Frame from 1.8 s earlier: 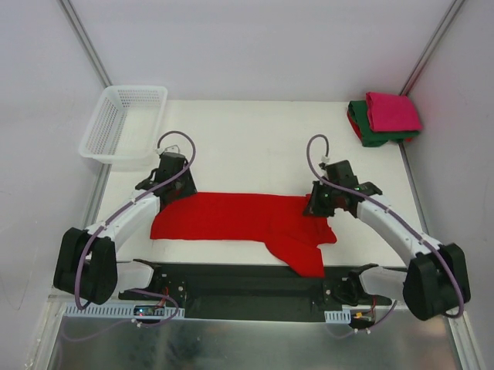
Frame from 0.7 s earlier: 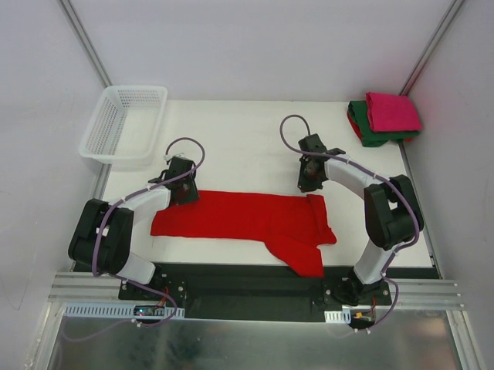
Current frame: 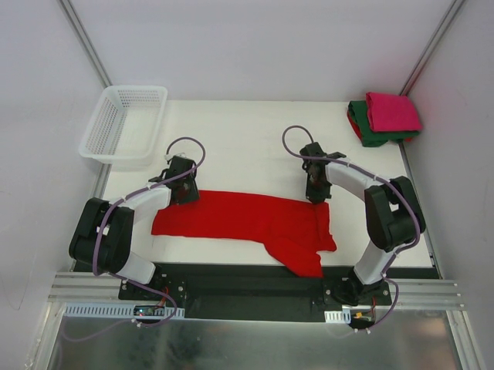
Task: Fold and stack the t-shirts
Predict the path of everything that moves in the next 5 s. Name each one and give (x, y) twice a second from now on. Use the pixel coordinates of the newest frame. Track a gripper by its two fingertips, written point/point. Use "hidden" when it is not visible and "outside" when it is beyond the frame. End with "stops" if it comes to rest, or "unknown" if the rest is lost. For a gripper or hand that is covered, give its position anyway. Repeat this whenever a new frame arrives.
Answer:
red t-shirt: (255, 223) (255, 224) (255, 224) (255, 224) (255, 224) (255, 224) (255, 224) (256, 223) (259, 222) (262, 220) (264, 218)
robot's right gripper: (316, 203)/(316, 203) (333, 202)/(335, 202) (324, 193)/(338, 195) (314, 200)/(327, 200) (317, 204)/(330, 204) (324, 204)/(328, 204) (328, 202)/(328, 202) (336, 200)/(336, 200) (345, 201)/(345, 201) (351, 195)/(351, 195) (351, 189)/(356, 191)

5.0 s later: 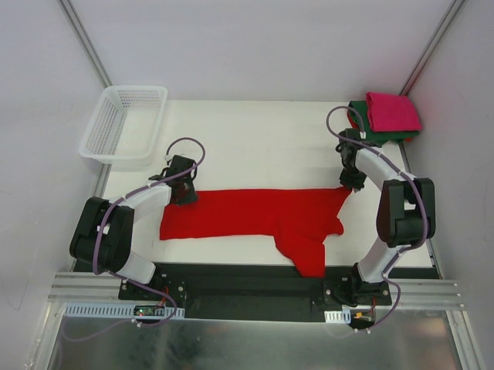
robot's right gripper: (352, 189)/(357, 190) (345, 164)/(350, 167) (315, 175)/(323, 178) (317, 183)/(325, 185) (323, 190)/(331, 191) (330, 187)/(338, 188) (340, 166)/(348, 170) (339, 179)/(345, 185) (334, 174)/(338, 181) (331, 177)/(335, 184) (332, 179)/(336, 186)

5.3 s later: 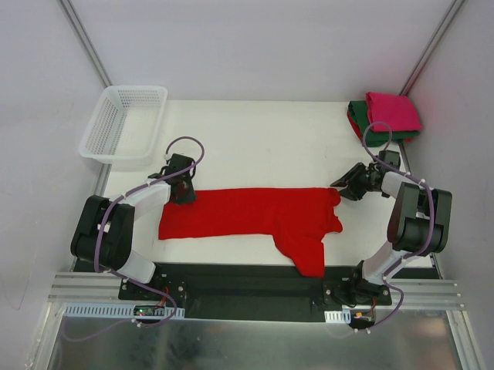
red t-shirt: (262, 217) (262, 217) (263, 217) (265, 216) (268, 211) (266, 211) (263, 210) (263, 210) (263, 210) (264, 208) (264, 200)
robot's left gripper: (188, 200)/(191, 199) (188, 200)/(191, 199) (188, 200)/(191, 199) (190, 199)/(190, 199) (192, 192)/(192, 192) (192, 192)/(192, 192) (191, 192)/(191, 192) (191, 192)/(191, 192) (191, 192)/(191, 192) (191, 192)/(191, 192) (193, 181)/(193, 181)
robot's right gripper: (332, 185)/(337, 192) (335, 191)/(335, 191) (343, 187)/(343, 187) (349, 185)/(349, 185) (353, 183)/(353, 183) (360, 181)/(360, 181) (369, 176)/(373, 182) (337, 170)/(341, 175) (317, 192)/(317, 192) (316, 202)/(316, 202) (316, 190)/(316, 190)

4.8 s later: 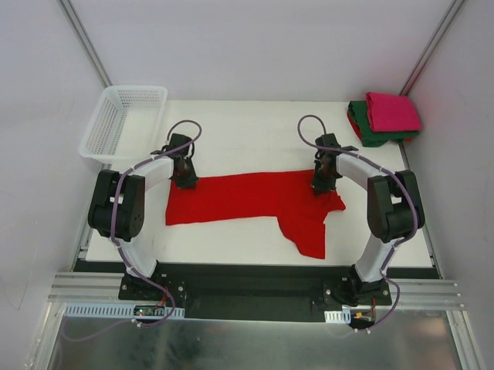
robot's left gripper: (192, 187)/(192, 187) (192, 178)/(192, 178) (205, 186)/(230, 183) (245, 222)/(267, 225) (269, 222)/(291, 225) stops
robot's right gripper: (317, 194)/(317, 194) (319, 183)/(321, 183) (311, 210)/(319, 211) (318, 231)/(329, 234) (320, 244)/(331, 250) (319, 254)/(330, 260) (319, 250)/(329, 256) (323, 253)/(327, 255) (320, 248)/(326, 251) (318, 241)/(323, 244) (318, 241)/(324, 244)

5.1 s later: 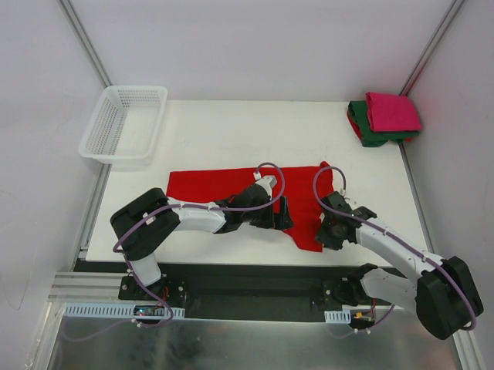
red t-shirt: (262, 197) (262, 197) (261, 195) (259, 193) (256, 191) stops
robot's left gripper: (272, 222)/(293, 225) (272, 222)/(293, 225) (271, 222)/(292, 225) (266, 223)/(287, 226) (255, 220)/(278, 226) (259, 218)/(283, 228) (265, 202)/(288, 217) (268, 193)/(284, 206) (273, 196)/(285, 207) (280, 199)/(284, 203) (281, 197)/(288, 205)
robot's right gripper: (318, 242)/(324, 245) (319, 244)/(323, 246) (319, 244)/(319, 244) (306, 206)/(306, 206) (293, 184)/(293, 184) (296, 169)/(296, 169) stops

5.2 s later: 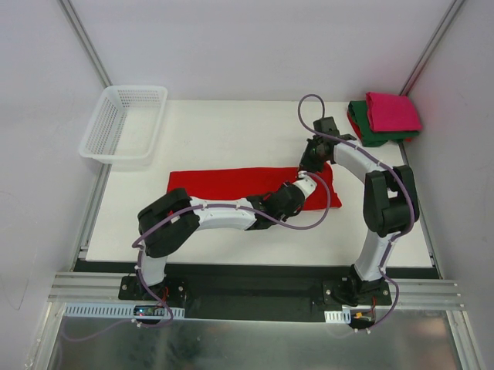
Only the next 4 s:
robot's left gripper: (283, 200)/(288, 205) (285, 202)/(285, 202) (276, 183)/(276, 183) (270, 182)/(284, 194) (279, 196)/(290, 206) (281, 203)/(285, 207) (281, 202)/(284, 205) (280, 200)/(287, 206) (283, 201)/(289, 208)

